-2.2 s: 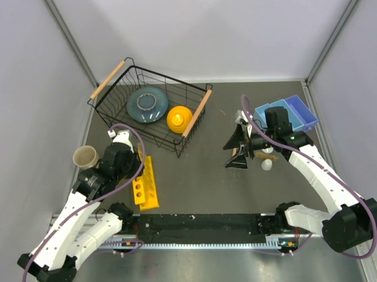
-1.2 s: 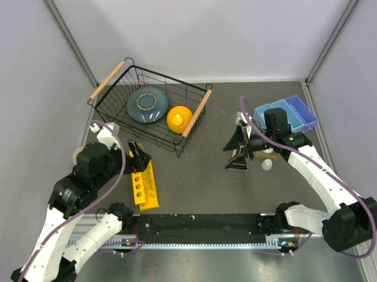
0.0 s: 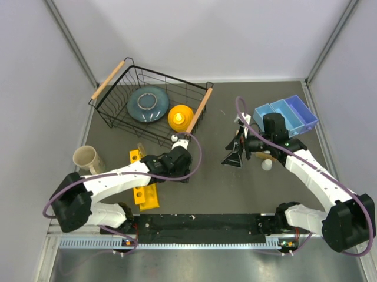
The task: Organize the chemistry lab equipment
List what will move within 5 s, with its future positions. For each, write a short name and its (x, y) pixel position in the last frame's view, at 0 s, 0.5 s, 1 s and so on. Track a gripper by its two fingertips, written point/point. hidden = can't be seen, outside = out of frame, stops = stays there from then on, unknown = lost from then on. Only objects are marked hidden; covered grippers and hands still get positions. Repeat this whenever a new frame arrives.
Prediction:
clear glass test tube: hidden hidden hidden (196, 165) (205, 153) (209, 147) (208, 149) (205, 160) (199, 177) stops
robot's left gripper: (176, 174)/(187, 177) (178, 178)/(185, 179) (180, 181)/(183, 182) (189, 180)/(191, 181) (201, 170)/(203, 171) (207, 164)/(209, 164) (207, 165)/(209, 165) (181, 160)/(196, 159) (180, 161)/(194, 158) (189, 166)/(195, 165) (193, 166)/(195, 166)
robot's right gripper: (221, 161)/(226, 148) (221, 161)/(226, 148) (221, 161)/(226, 148) (220, 163)/(225, 151) (214, 159)/(217, 151) (207, 155)/(208, 154) (203, 158)/(204, 158) (202, 170)/(202, 169) (199, 186)/(199, 185) stops

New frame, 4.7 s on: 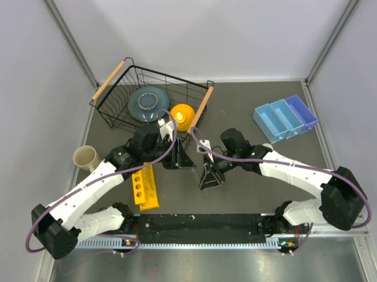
clear glass test tube: (199, 179) (187, 181) (165, 186) (149, 186) (143, 182) (146, 182) (147, 182) (148, 182) (149, 182) stops
robot's left gripper: (192, 166)/(195, 166) (191, 168)/(193, 168) (166, 178)/(169, 178) (139, 177)/(142, 177) (135, 176)/(138, 177) (139, 174)/(142, 174) (141, 176)/(143, 176) (144, 175)/(146, 176) (144, 178)/(147, 178) (145, 182)/(149, 182) (141, 184)/(153, 186)
robot's right gripper: (199, 188)/(199, 187) (199, 190)/(199, 186) (206, 185)/(204, 170) (209, 180)/(208, 165) (210, 179)/(209, 164) stops

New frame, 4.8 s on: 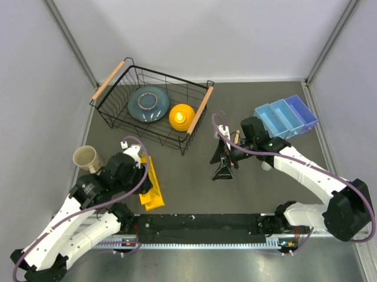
small white crucible: (267, 165) (267, 165) (267, 165) (267, 165) (267, 165) (267, 165) (267, 165) (264, 164) (254, 160) (243, 157) (237, 155)
robot's left gripper: (143, 184)/(151, 185) (134, 177)/(154, 179) (135, 159)/(154, 160) (143, 155)/(161, 156) (145, 158)/(162, 161) (145, 160)/(162, 162) (149, 161)/(166, 164) (166, 162)/(179, 167) (196, 157)/(204, 156) (220, 154)/(225, 149) (232, 155)/(234, 152)
robot's right gripper: (211, 178)/(210, 163) (215, 172)/(216, 157) (229, 160)/(238, 144) (251, 161)/(263, 152) (262, 165)/(272, 159) (262, 165)/(272, 160) (263, 167)/(270, 163) (262, 165)/(267, 161) (241, 154)/(243, 150) (237, 156)/(237, 152) (235, 159)/(234, 155)

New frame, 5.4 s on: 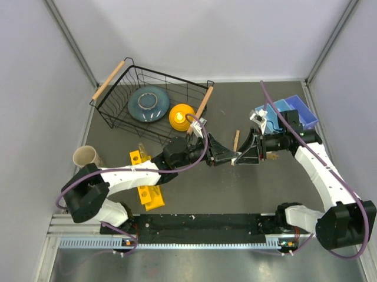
small white crucible: (236, 157) (235, 160) (225, 164) (215, 167) (208, 171) (208, 173) (206, 175) (205, 177) hidden hidden hidden
robot's left gripper: (237, 156)/(238, 154) (236, 159)/(236, 159) (207, 171)/(207, 171) (208, 179)/(208, 179) (210, 175)/(210, 175) (211, 179)/(211, 179) (208, 181)/(208, 181) (205, 182)/(205, 182) (203, 183)/(203, 183) (201, 180)/(201, 180) (201, 177)/(202, 183)
robot's right gripper: (234, 161)/(233, 157) (234, 166)/(234, 155) (237, 166)/(240, 151) (223, 163)/(227, 148) (212, 163)/(215, 149) (205, 168)/(207, 154) (204, 169)/(204, 158) (202, 170)/(202, 159) (202, 173)/(202, 156) (200, 170)/(200, 169) (207, 169)/(207, 169)

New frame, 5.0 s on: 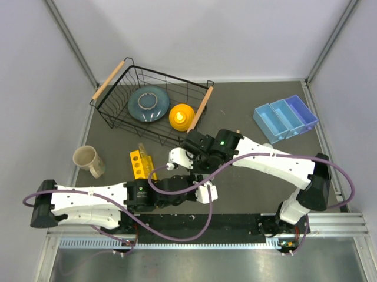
small white crucible: hidden (219, 165) (249, 132) (276, 110) (286, 114) (296, 113) (302, 109) (300, 114) (301, 115) stops
robot's left gripper: (201, 177)/(202, 184) (194, 172)/(198, 188) (184, 164)/(196, 184) (193, 166)/(208, 180) (195, 170)/(211, 183) (196, 172)/(211, 185) (196, 174)/(212, 187) (196, 175)/(211, 187) (194, 175)/(209, 188) (191, 175)/(206, 188) (190, 175)/(205, 188)
robot's right gripper: (207, 169)/(207, 169) (218, 161)/(218, 161) (254, 126)/(254, 126) (280, 109)/(280, 109) (289, 111)/(289, 111) (303, 113)/(303, 113) (307, 107)/(307, 107) (303, 113)/(304, 114) (301, 113)/(307, 114) (306, 99)/(319, 98) (274, 139)/(283, 131)

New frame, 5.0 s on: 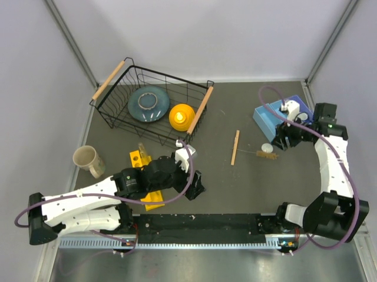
round white crucible lid: (267, 148) (267, 148) (267, 148) (267, 148) (267, 148) (266, 148) (263, 143) (249, 149) (241, 151) (253, 139) (282, 115)
robot's left gripper: (190, 175)/(205, 188) (189, 176)/(204, 189) (188, 177)/(203, 190) (188, 177)/(203, 190) (188, 177)/(203, 190) (198, 175)/(213, 187) (210, 166)/(226, 171) (224, 162)/(235, 160) (228, 158)/(237, 155) (223, 155)/(233, 154) (211, 160)/(221, 162)
robot's right gripper: (272, 142)/(281, 135) (271, 149)/(276, 147) (267, 149)/(271, 146) (266, 147)/(269, 145) (266, 146)/(268, 145) (266, 146)/(267, 145) (264, 140)/(264, 140) (253, 141)/(253, 141) (242, 150)/(242, 150) (250, 135)/(250, 135) (283, 109)/(283, 109)

